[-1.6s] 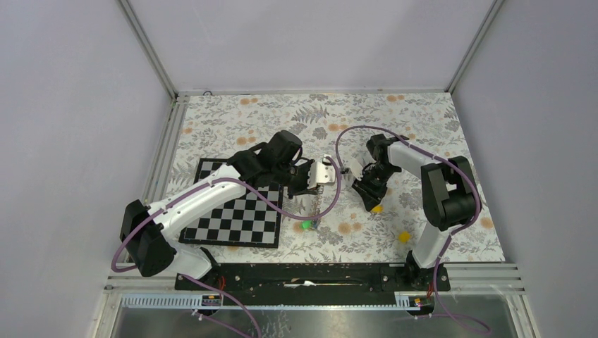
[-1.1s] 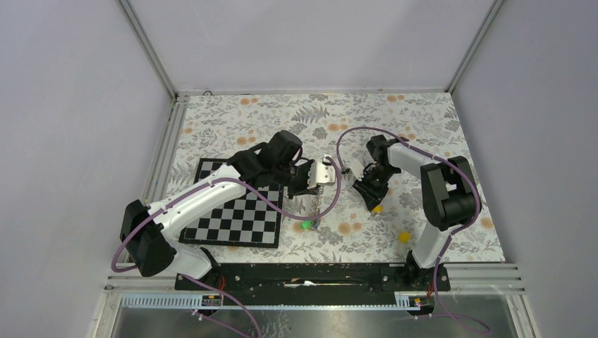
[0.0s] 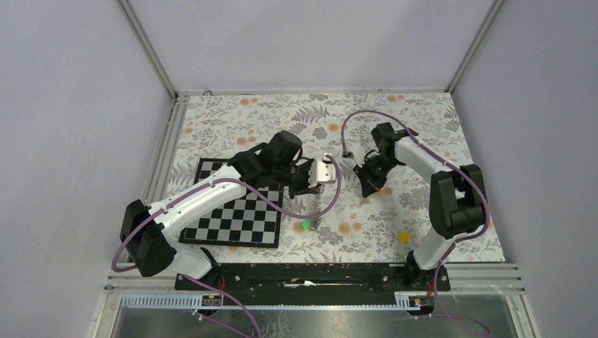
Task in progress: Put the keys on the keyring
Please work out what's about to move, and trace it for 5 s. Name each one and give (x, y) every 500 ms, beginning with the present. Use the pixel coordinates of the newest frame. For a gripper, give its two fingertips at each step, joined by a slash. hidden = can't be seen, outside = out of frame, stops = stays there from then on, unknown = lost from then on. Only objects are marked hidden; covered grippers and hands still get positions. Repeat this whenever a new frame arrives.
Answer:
metal keyring with green-tagged key: (313, 207) (318, 198) (323, 190) (328, 191) (328, 192) (319, 183) (316, 176) (316, 178) (314, 180) stops
yellow-tagged key: (365, 196) (351, 179) (340, 163) (336, 174) (336, 178) (352, 191) (365, 204) stops
robot's left gripper: (319, 192)/(319, 192) (325, 181)/(325, 181) (324, 171)/(324, 171) (326, 171)/(326, 171) (331, 171)/(331, 171) (314, 159)/(314, 159) (311, 156)/(311, 156) (311, 158)/(311, 158) stops
robot's right gripper: (364, 196)/(364, 196) (348, 157)/(348, 157) (340, 159)/(340, 159) (338, 168)/(338, 168) (339, 170)/(339, 170) (356, 189)/(356, 189) (367, 207)/(367, 207) (372, 201)/(375, 197) (375, 209)/(378, 196) (375, 211)/(374, 199) (374, 208)/(373, 204)

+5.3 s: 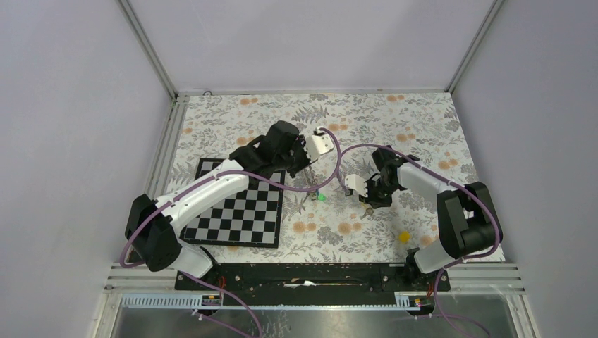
metal keyring with green-tagged key: (312, 181) (311, 182) (311, 182) (310, 182) (310, 182) (310, 183) (308, 186) (309, 190) (314, 195) stops
yellow-tagged key: (367, 207) (368, 209) (368, 209) (368, 209) (368, 209) (368, 209) (368, 206) (360, 198) (340, 187) (330, 187) (328, 187)
robot's left gripper: (308, 162)/(308, 162) (308, 162)/(308, 162) (307, 163)/(307, 163) (307, 163)/(307, 163) (307, 163)/(307, 163) (307, 163)/(307, 163) (306, 165)/(306, 165) (309, 170)/(309, 170) (316, 177)/(316, 177) (321, 182)/(321, 182) (323, 180)/(323, 180)
robot's right gripper: (374, 207)/(374, 207) (374, 209)/(374, 209) (373, 214)/(374, 210) (373, 213)/(373, 210) (373, 212)/(373, 210) (373, 212)/(373, 212) (373, 211)/(373, 211) (359, 196)/(359, 196) (339, 180)/(339, 180) (330, 184)/(330, 184) (327, 183)/(327, 183)

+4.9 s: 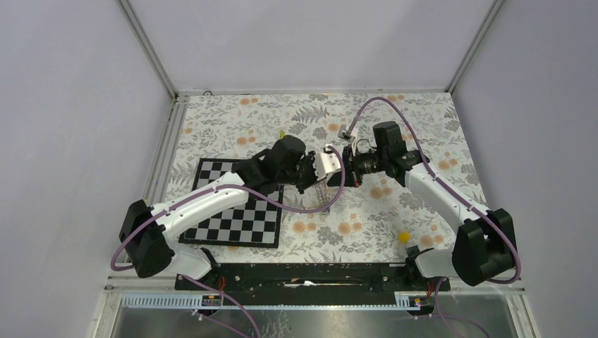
robot's left gripper: (323, 179)/(323, 179) (321, 184)/(321, 184) (322, 183)/(322, 183) (321, 185)/(321, 185) (322, 185)/(322, 185) (322, 186)/(322, 186) (321, 187)/(321, 187) (320, 189)/(320, 189) (321, 190)/(321, 190) (322, 193)/(322, 193) (321, 200)/(321, 200)

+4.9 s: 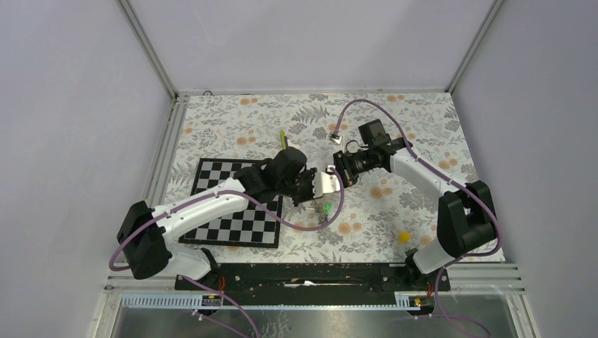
yellow-tagged key: hidden hidden (340, 188) (332, 190) (326, 192) (325, 194) (325, 195) (324, 195) hidden hidden hidden
robot's left gripper: (321, 197)/(321, 197) (326, 208)/(326, 208) (319, 191)/(319, 191) (321, 187)/(321, 187) (322, 188)/(322, 188) (323, 188)/(323, 188) (323, 188)/(323, 188) (322, 190)/(322, 190) (322, 192)/(322, 192) (323, 199)/(323, 199) (324, 201)/(324, 201)
robot's right gripper: (325, 190)/(325, 190) (327, 184)/(327, 184) (341, 180)/(341, 180) (331, 185)/(331, 185) (328, 188)/(328, 188) (326, 189)/(326, 189) (326, 190)/(326, 190) (326, 190)/(326, 190) (326, 191)/(326, 191) (328, 189)/(328, 189) (332, 188)/(332, 188)

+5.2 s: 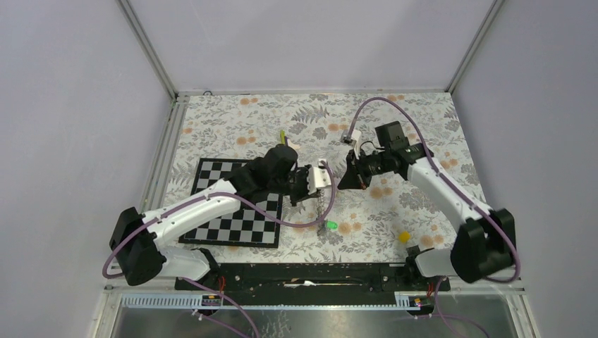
yellow-tagged key: (336, 191) (334, 198) (331, 204) (328, 208) stops
robot's right gripper: (338, 187)/(338, 187) (338, 193)/(338, 193) (332, 200)/(332, 200) (329, 203)/(329, 203) stops

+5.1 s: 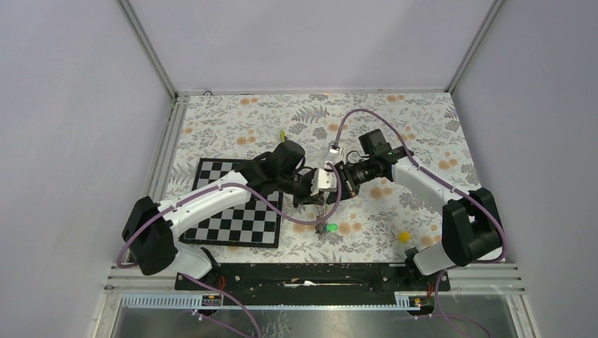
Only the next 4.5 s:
metal keyring with green-tagged key: (322, 217) (322, 217) (326, 230) (326, 226) (325, 220) (325, 215) (325, 212) (321, 216) (314, 215) (311, 215)
yellow-tagged key: (325, 205) (325, 206) hidden (335, 197) (333, 198) (333, 199) (335, 202) (347, 205) (356, 214) (361, 218)
robot's left gripper: (324, 204)/(324, 204) (325, 207)/(325, 207) (328, 218)/(328, 218) (327, 215)/(327, 215) (326, 196)/(326, 196) (327, 194)/(327, 194) (326, 197)/(326, 197) (320, 200)/(320, 200) (317, 199)/(317, 199) (314, 193)/(314, 193)
robot's right gripper: (327, 201)/(327, 201) (327, 203)/(327, 203) (328, 197)/(328, 197) (332, 194)/(332, 194) (335, 193)/(335, 193) (331, 194)/(331, 194) (336, 197)/(336, 197) (352, 199)/(352, 199) (362, 212)/(362, 212) (355, 198)/(360, 191)

